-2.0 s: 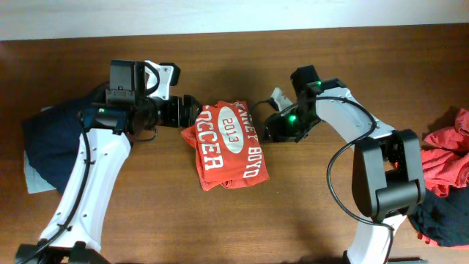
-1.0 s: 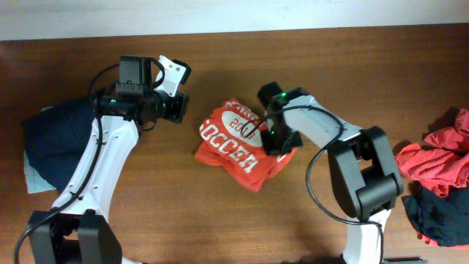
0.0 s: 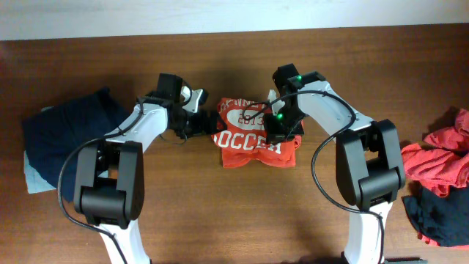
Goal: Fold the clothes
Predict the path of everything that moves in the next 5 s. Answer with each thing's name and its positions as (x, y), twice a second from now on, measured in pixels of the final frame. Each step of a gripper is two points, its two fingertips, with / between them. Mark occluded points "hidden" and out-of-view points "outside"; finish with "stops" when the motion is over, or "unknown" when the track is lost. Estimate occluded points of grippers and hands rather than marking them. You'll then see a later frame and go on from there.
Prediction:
red soccer T-shirt with white lettering: (258, 133) (259, 134) (262, 136) (215, 105) (154, 115) (102, 122) (78, 128) (76, 133) stops
robot's left gripper: (201, 128)/(224, 125) (232, 137)/(249, 133) (244, 143)/(246, 142) (218, 108)/(221, 108) (147, 111)/(150, 111) (87, 116)/(90, 115) (26, 145)/(55, 133) (24, 138)/(39, 131) (40, 152)/(41, 151) (6, 107)/(35, 99) (75, 126)/(129, 142)
robot's right gripper: (267, 142)/(272, 142) (267, 145)/(271, 146) (269, 146)/(270, 146) (303, 109)/(307, 109) (304, 110)/(308, 110) (304, 110)/(308, 110) (303, 110)/(308, 110) (303, 110)/(308, 110) (304, 112)/(308, 112) (306, 90)/(317, 89) (346, 124)/(396, 109)

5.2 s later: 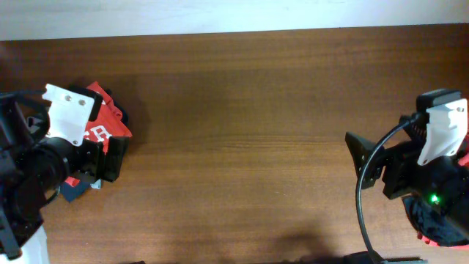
robot's left gripper: (79, 125)/(131, 141) (80, 125)/(132, 141) (81, 126)/(133, 142) (81, 126)/(133, 142) (81, 126)/(133, 142) (88, 135)/(140, 154) (111, 127)/(158, 147) (140, 165)/(180, 183) (146, 166)/(184, 183) stops
robot's right gripper: (348, 133)/(398, 117) (353, 133)/(405, 118) (346, 165)/(387, 167) (326, 171)/(361, 168) (323, 174)/(357, 171) stops

